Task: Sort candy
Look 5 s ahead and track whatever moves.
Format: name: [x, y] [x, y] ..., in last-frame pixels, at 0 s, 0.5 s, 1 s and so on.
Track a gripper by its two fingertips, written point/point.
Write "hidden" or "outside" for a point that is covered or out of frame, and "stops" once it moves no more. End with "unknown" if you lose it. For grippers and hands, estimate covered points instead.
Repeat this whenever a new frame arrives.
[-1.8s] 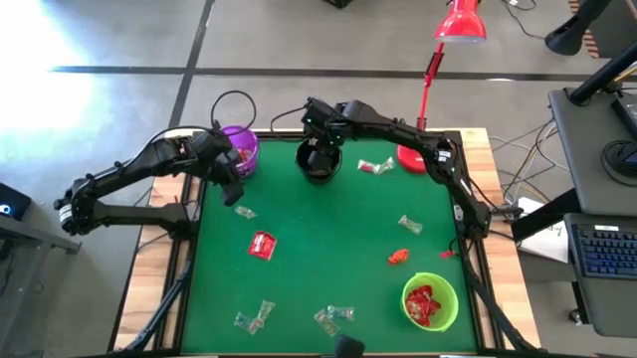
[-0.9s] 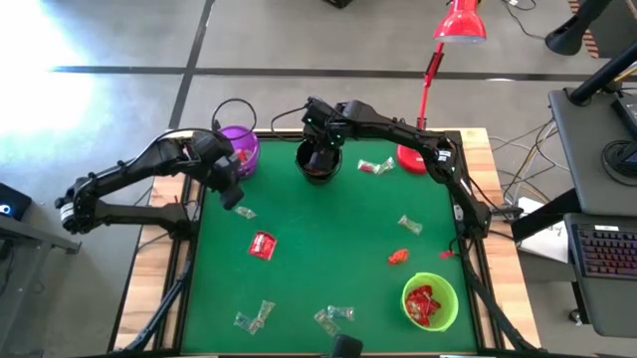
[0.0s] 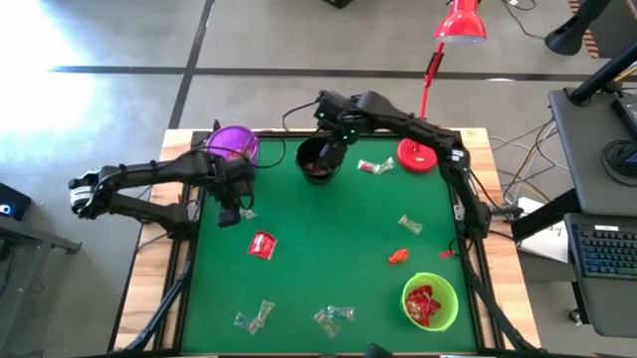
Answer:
clear-wrapped candy: [245, 212] [245, 212] [245, 212] hidden hidden hidden [278, 182] [298, 164] [314, 152] [316, 161] [317, 165]
robot's left gripper: [237, 199]/[238, 208] [246, 204]/[246, 214] [245, 209]/[245, 218] [249, 208]/[249, 216] [249, 213]/[249, 214] [248, 213]/[248, 214] [282, 180]/[282, 180] [303, 156]/[303, 156] [309, 154]/[309, 154] [306, 157]/[306, 161] [293, 153]/[293, 159]
robot's right gripper: [336, 146]/[341, 138] [350, 128]/[358, 121] [347, 135]/[355, 128] [347, 136]/[355, 129] [348, 137]/[356, 130] [350, 138]/[357, 131] [350, 138]/[357, 130] [351, 138]/[357, 130] [351, 139]/[357, 130] [351, 139]/[358, 130] [356, 163]/[361, 153]

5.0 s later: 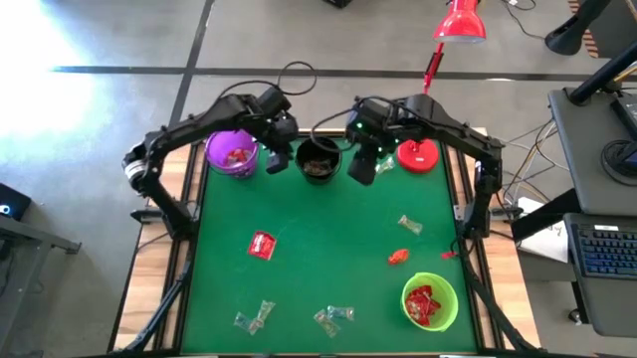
clear-wrapped candy: [340, 312] [340, 312] [340, 312] [340, 312] [340, 312] [341, 312] [341, 311] [341, 310] [339, 261] [329, 200] [320, 153]
robot's left gripper: [293, 153]/[293, 159] [272, 156]/[272, 162] [257, 164]/[257, 171] [254, 165]/[254, 172] [254, 166]/[254, 172] [254, 166]/[254, 172] [254, 165]/[254, 172] [252, 167]/[252, 174] [252, 167]/[252, 174] [253, 167]/[253, 173] [257, 172]/[258, 178]
robot's right gripper: [356, 163]/[361, 153] [347, 205]/[350, 196] [341, 249]/[345, 241] [352, 291]/[353, 278] [346, 307]/[346, 294] [343, 312]/[342, 299] [346, 319]/[345, 307] [350, 315]/[350, 314] [347, 267]/[348, 267] [336, 209]/[337, 209] [328, 160]/[329, 160]

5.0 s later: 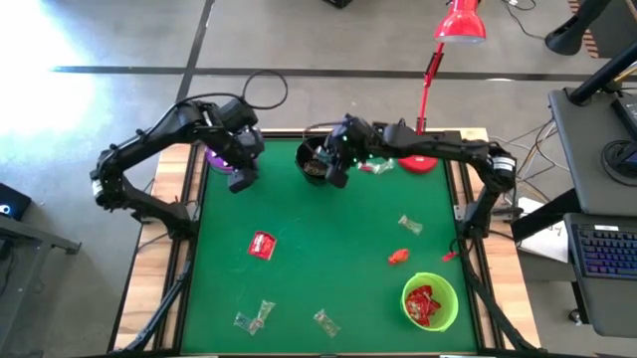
clear-wrapped candy: [320, 153] [322, 146] [318, 165] stops
robot's left gripper: [257, 172]/[258, 178] [259, 170]/[261, 176] [258, 172]/[260, 177] [251, 187]/[254, 192] [236, 211]/[240, 216] [239, 218]/[245, 225] [251, 218]/[260, 224] [256, 231]/[266, 235] [256, 239]/[265, 243] [261, 241]/[266, 244] [266, 241]/[266, 241]
robot's right gripper: [328, 160]/[329, 160] [328, 151]/[328, 151] [326, 156]/[328, 150] [326, 130]/[330, 122] [332, 118]/[337, 110] [342, 126]/[347, 118] [364, 131]/[369, 123] [370, 129]/[376, 121] stops

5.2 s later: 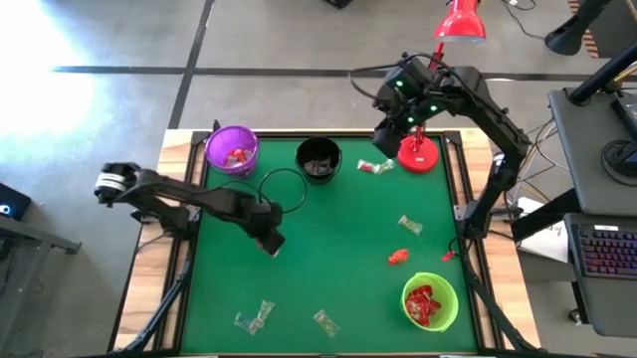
red candy packet: [269, 245] [287, 221] [296, 197] [301, 188] [306, 186] [311, 184] [325, 193] [341, 205] hidden hidden hidden
robot's left gripper: [269, 238]/[269, 238] [284, 215]/[284, 216] [296, 190]/[296, 190] [298, 183]/[298, 183] [301, 179]/[301, 179] [301, 180]/[301, 180] [292, 175]/[294, 178] [268, 172]/[271, 178] [267, 177]/[269, 183] stops
robot's right gripper: [372, 139]/[375, 132] [365, 167]/[366, 158] [334, 190]/[332, 180] [313, 191]/[313, 182] [304, 187]/[305, 178] [311, 184]/[311, 184] [340, 186]/[340, 186] [346, 207]/[346, 207] [363, 251]/[363, 251] [400, 272]/[400, 272] [428, 287]/[428, 287]

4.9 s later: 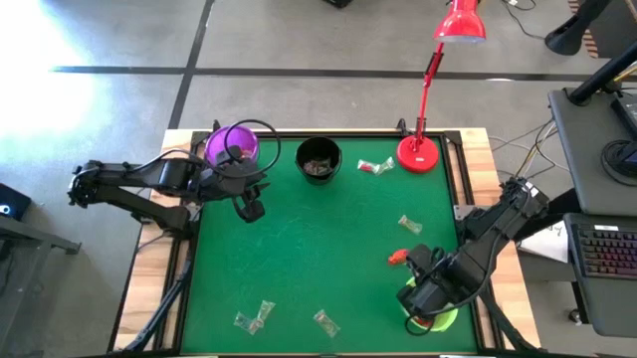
robot's left gripper: [268, 177]/[270, 183] [268, 177]/[271, 183] [268, 177]/[271, 183] [268, 177]/[271, 183] [262, 173]/[265, 179] [260, 169]/[263, 175] stops
robot's right gripper: [426, 285]/[426, 285] [426, 298]/[426, 298] [421, 301]/[427, 298] [417, 285]/[425, 277] [404, 259]/[411, 248] [398, 246]/[403, 235] [404, 235]/[405, 224] [395, 252]/[393, 243] [403, 258]/[400, 250] [401, 263]/[398, 255] [398, 265]/[396, 258]

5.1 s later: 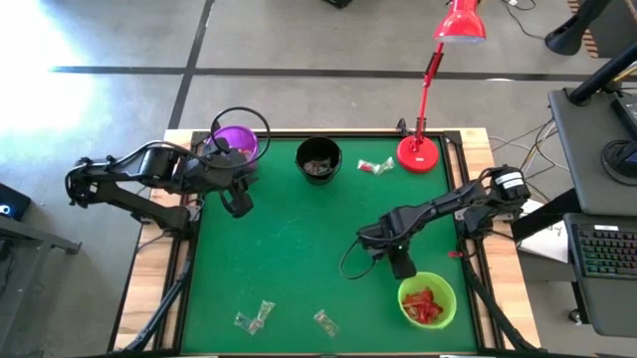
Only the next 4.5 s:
red candy packet: [416, 301] [420, 317] stops
orange-red wrapped candy: hidden hidden [354, 235] [317, 189] [308, 168] [307, 164] stops
green bucket: [427, 300] [432, 317] stops
robot's left gripper: [256, 172]/[258, 177] [256, 174]/[258, 180] [256, 172]/[259, 177] [260, 169]/[267, 180] [284, 169]/[292, 181] [298, 164]/[305, 177] [305, 159]/[312, 170] [310, 164]/[311, 166] stops
robot's right gripper: [396, 262]/[395, 257] [394, 254]/[394, 254] [358, 236]/[358, 236] [316, 188]/[316, 188] [310, 165]/[310, 165] stops

